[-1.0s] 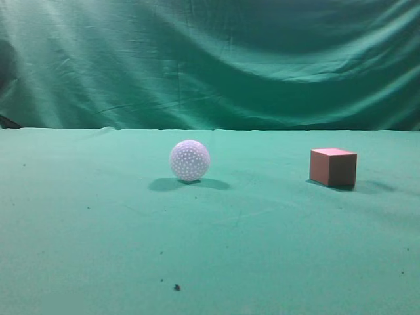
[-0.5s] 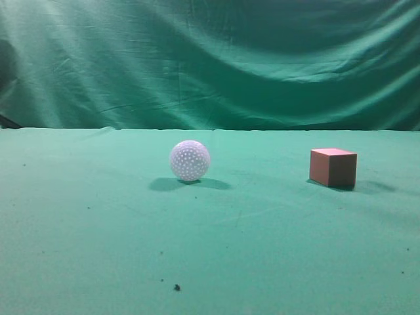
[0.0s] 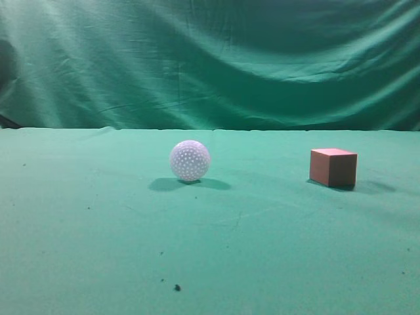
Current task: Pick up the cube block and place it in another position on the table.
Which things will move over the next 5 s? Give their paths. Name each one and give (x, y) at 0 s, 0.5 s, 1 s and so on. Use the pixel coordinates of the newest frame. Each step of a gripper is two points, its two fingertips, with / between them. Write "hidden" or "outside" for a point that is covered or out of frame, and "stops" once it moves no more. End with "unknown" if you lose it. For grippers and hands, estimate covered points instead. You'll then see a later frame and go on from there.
pink cube block: (333, 167) (333, 167) (333, 167) (333, 167) (333, 167) (329, 139) (322, 82) (343, 125) (346, 145) stops
black robot gripper: outside outside outside outside (310, 121)/(373, 119) (306, 132)/(354, 128) (310, 89)/(342, 89) (333, 132)/(362, 131) (332, 130)/(376, 127) outside outside

